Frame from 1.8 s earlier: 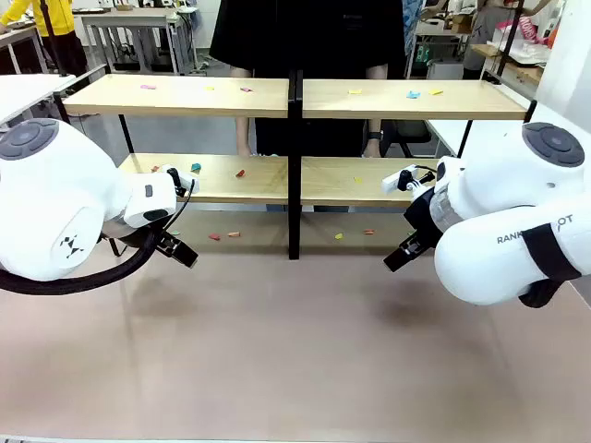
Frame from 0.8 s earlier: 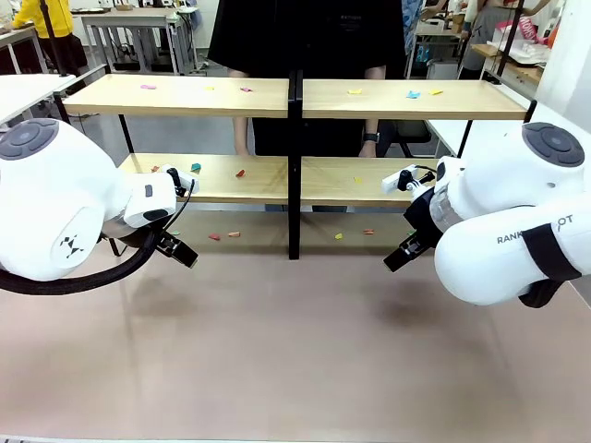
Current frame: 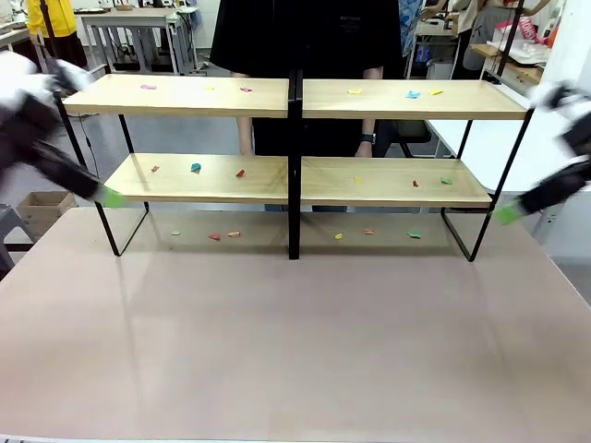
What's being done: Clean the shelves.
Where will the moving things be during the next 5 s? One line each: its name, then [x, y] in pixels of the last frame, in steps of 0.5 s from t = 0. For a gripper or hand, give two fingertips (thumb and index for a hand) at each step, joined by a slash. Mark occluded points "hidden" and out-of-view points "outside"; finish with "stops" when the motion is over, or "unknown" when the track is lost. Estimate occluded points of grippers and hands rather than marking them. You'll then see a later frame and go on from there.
turquoise duster: hidden hidden hidden [267, 60] [255, 13] hidden hidden hidden [249, 1] [247, 1] [237, 1]
hand on the left: [253, 169]/[248, 180] [254, 168]/[250, 179] [258, 154]/[259, 165] [257, 72]/[272, 82] outside outside outside outside outside outside outside
robot's left gripper: [133, 214]/[110, 192] outside outside outside outside outside outside outside outside outside outside/[177, 1]
robot's right gripper: [500, 207]/[473, 221] outside outside outside outside stops

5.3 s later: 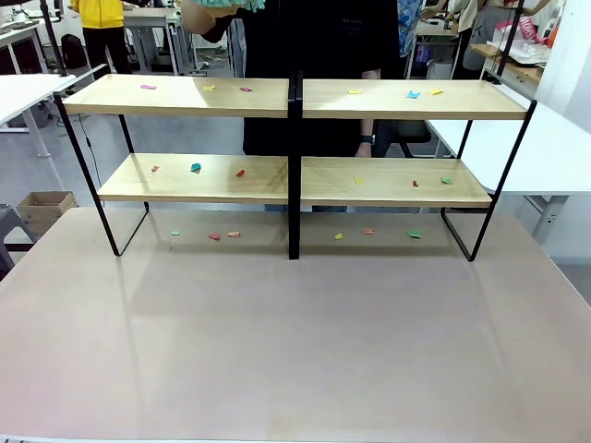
turquoise duster: hidden hidden hidden hidden hidden hidden hidden [286, 185] [277, 131] [267, 77] [232, 55]
yellow paper scrap: [210, 88] [210, 88] [210, 88] [210, 88] [210, 88] [210, 88] [210, 88] [210, 88] [210, 88] [210, 88] [194, 88]
hand on the left: outside outside outside [261, 27]/[252, 36] [273, 134]/[267, 145] [273, 200]/[268, 210] [266, 190]/[261, 201] [270, 152]/[265, 163] [266, 97]/[259, 106] [263, 42]/[252, 48] [238, 20]/[236, 25]
hand on the right: [355, 164]/[360, 177] [355, 164]/[361, 177] [358, 165]/[363, 178] [362, 171]/[367, 183] [361, 194]/[370, 201] [370, 206]/[379, 212] [382, 199]/[387, 210] [379, 191]/[382, 205] [376, 184]/[380, 197] [373, 176]/[377, 189] [377, 176]/[381, 189]

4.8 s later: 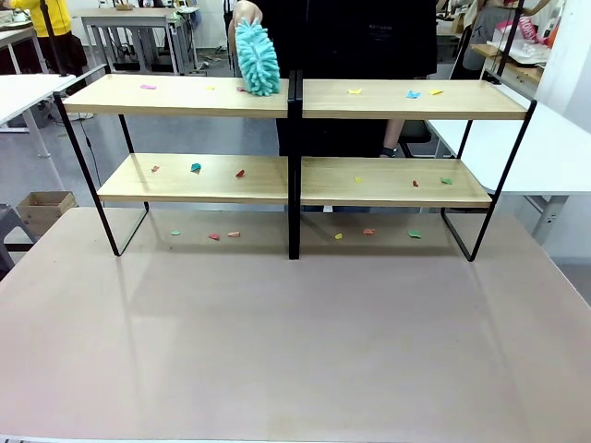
turquoise duster: hidden hidden hidden hidden [13, 11] [52, 34] [100, 62] [175, 64] [254, 42] [288, 44] [324, 61]
turquoise duster: [257, 55] [196, 55] [145, 52] [122, 51] [122, 52] hidden hidden hidden [277, 203] [273, 207] [266, 208]
yellow paper scrap: [210, 88] [172, 89] hidden [109, 158] hidden hidden hidden hidden hidden hidden hidden
hand on the left: [258, 19]/[246, 24] [209, 20]/[222, 28] [176, 16]/[189, 30] [157, 17]/[170, 33] [157, 20]/[171, 35] outside outside outside [273, 163]/[267, 173] [270, 186]/[264, 196] [269, 200]/[263, 209]
hand on the right: [376, 175]/[380, 188] [379, 176]/[382, 189] [379, 176]/[382, 189] [376, 176]/[380, 188] [377, 175]/[381, 188] [382, 175]/[386, 188] [388, 175]/[392, 188] [394, 177]/[397, 190] [392, 181]/[395, 193] [383, 190]/[387, 202] [383, 201]/[388, 211]
robot's left gripper: outside outside outside outside outside outside outside outside [252, 74]/[243, 81] [245, 69]/[236, 77] [306, 94]/[297, 99]

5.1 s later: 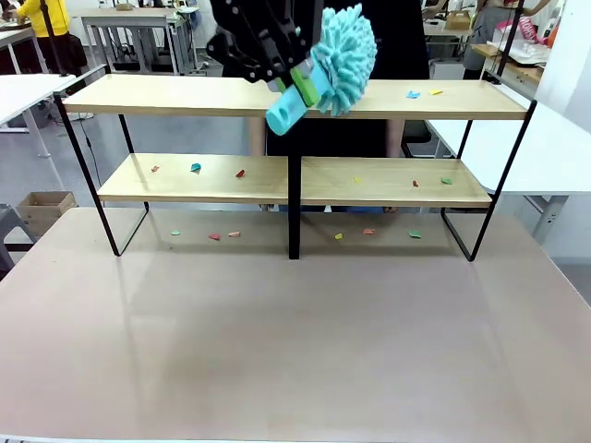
turquoise duster: [327, 67] [335, 80] [339, 85] [344, 87] [395, 102] [446, 117] [494, 132] [476, 104] [476, 88] [375, 26] [235, 20]
turquoise duster: [266, 208] [266, 196] [262, 169] [253, 115] [259, 130] [236, 139] [170, 140] [137, 142] [135, 142] [170, 121] [261, 141]
blue paper scrap: [413, 94] [413, 94] [413, 94] [413, 94] hidden hidden [483, 197] [457, 267] stops
yellow paper scrap: [436, 91] [436, 91] [436, 91] [436, 91] [449, 98] [483, 122] [549, 171] [477, 255] stops
orange paper scrap: [155, 169] [155, 169] [155, 169] [155, 169] [155, 169] [155, 169] hidden [115, 222] [117, 227] stops
teal paper scrap: [196, 168] [196, 168] [196, 168] [196, 168] [196, 168] [196, 168] hidden [100, 184] [121, 224] stops
red paper scrap: [240, 174] [240, 174] [240, 174] [240, 174] [240, 174] [240, 174] hidden [123, 218] [124, 229] stops
hand on the left: [270, 198]/[262, 209] [262, 165]/[256, 175] [253, 124]/[246, 134] [237, 57]/[228, 68] [250, 78]/[240, 86] [239, 92]/[234, 98] [192, 96]/[201, 103] [177, 94]/[187, 103] [187, 98]/[198, 105] [186, 75]/[193, 87] [221, 96]/[215, 106]
hand on the right: [383, 201]/[389, 211] [384, 188]/[388, 202] [389, 178]/[392, 192] [378, 172]/[381, 185] [372, 170]/[376, 183] [368, 169]/[372, 182] [368, 170]/[371, 183] [367, 170]/[370, 183] stops
robot's left gripper: [311, 102]/[302, 107] [335, 107]/[327, 110] [340, 116]/[332, 118] [346, 120]/[338, 122] [391, 137]/[383, 138] [426, 156]/[416, 157] [423, 160]/[416, 160] [386, 130]/[381, 131] [378, 112]/[372, 115] [289, 25]/[284, 30] [154, 24]/[149, 29]

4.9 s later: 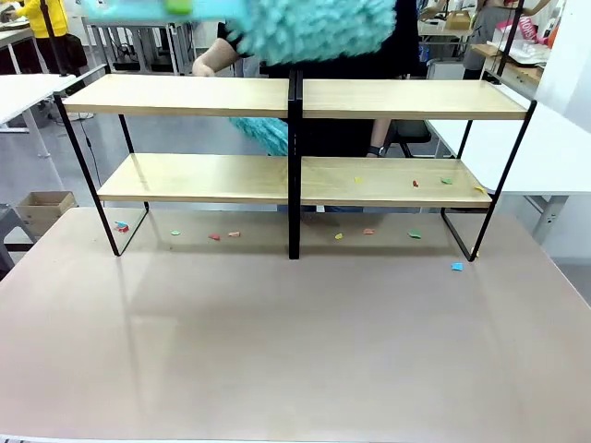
turquoise duster: [268, 20] [106, 19] [24, 18] [15, 24] [15, 21] [18, 25] [92, 38] [268, 245] [268, 243] [368, 235] [368, 225]
turquoise duster: [259, 127] [272, 194] hidden hidden [260, 171] [257, 164] [260, 189] [224, 200] [189, 197] [157, 201] [167, 199]
red paper scrap: [214, 237] [214, 237] [214, 237] [214, 237] [214, 237] [214, 237] [214, 237] [200, 238] hidden [123, 235] [118, 236]
hand on the left: [213, 79]/[207, 90] [253, 161]/[248, 172] [255, 196]/[249, 206] [256, 200]/[250, 210] [246, 140]/[242, 154] [250, 115]/[242, 125] [259, 142]/[249, 147] [243, 152]/[230, 154] [216, 153]/[204, 154] [194, 153]/[183, 155] [203, 153]/[191, 155]
hand on the right: [363, 172]/[367, 185] [361, 173]/[364, 186] [362, 196]/[368, 206] [365, 203]/[370, 211] [362, 179]/[366, 191] [370, 169]/[374, 182] [370, 167]/[374, 180] outside outside [368, 167]/[371, 180] outside
robot's left gripper: [187, 8]/[183, 14] outside outside outside outside outside outside [142, 322]/[139, 321] [170, 343]/[164, 342] [356, 297]/[346, 300] [408, 242]/[400, 245]

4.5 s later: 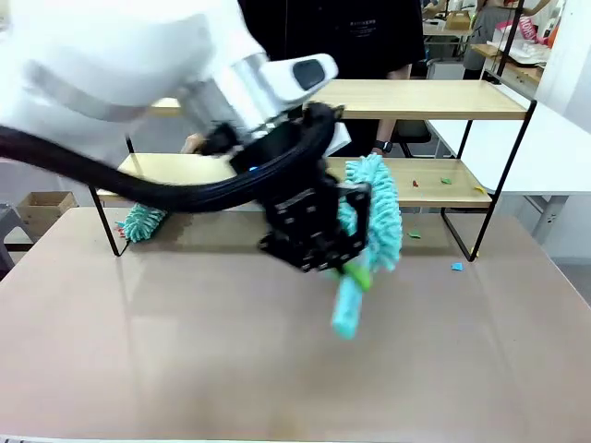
turquoise duster: [368, 235] [368, 225] [369, 214] [369, 203] [420, 208] [462, 209] [459, 208] [410, 213] [361, 217] [222, 171] [46, 83]
turquoise duster: [157, 201] [167, 199] [177, 197] [187, 195] [189, 188] [215, 182] [252, 179] hidden hidden hidden [291, 201]
yellow paper scrap: [479, 189] [479, 189] [479, 189] [479, 189] [481, 190] [482, 213] [483, 246] stops
red paper scrap: [416, 184] [416, 184] [416, 184] [416, 184] hidden hidden [478, 259] stops
green paper scrap: [446, 181] [446, 181] [446, 181] [446, 181] hidden hidden hidden hidden [472, 235] stops
red paper scrap: [123, 235] [118, 236] [113, 237] [108, 237] [108, 237] [108, 237] [108, 237] [108, 237] [108, 237] hidden [108, 237]
hand on the left: [194, 153]/[183, 155] [203, 153]/[191, 155] [212, 153]/[199, 154] [222, 153]/[208, 154] [223, 153]/[210, 152] [241, 152]/[229, 151] [268, 152]/[257, 151] outside outside outside [291, 161]/[284, 167]
hand on the right: [368, 167]/[371, 180] outside outside outside outside outside outside outside outside [382, 175]/[386, 188] [384, 166]/[387, 179]
robot's left gripper: [356, 297]/[346, 300] [408, 242]/[400, 245] [378, 234]/[371, 236] [382, 235]/[375, 236] [429, 239]/[422, 240] [455, 251]/[446, 252] [463, 242]/[455, 243] [441, 229]/[433, 230] [338, 269]/[331, 269] [188, 282]/[183, 281] outside

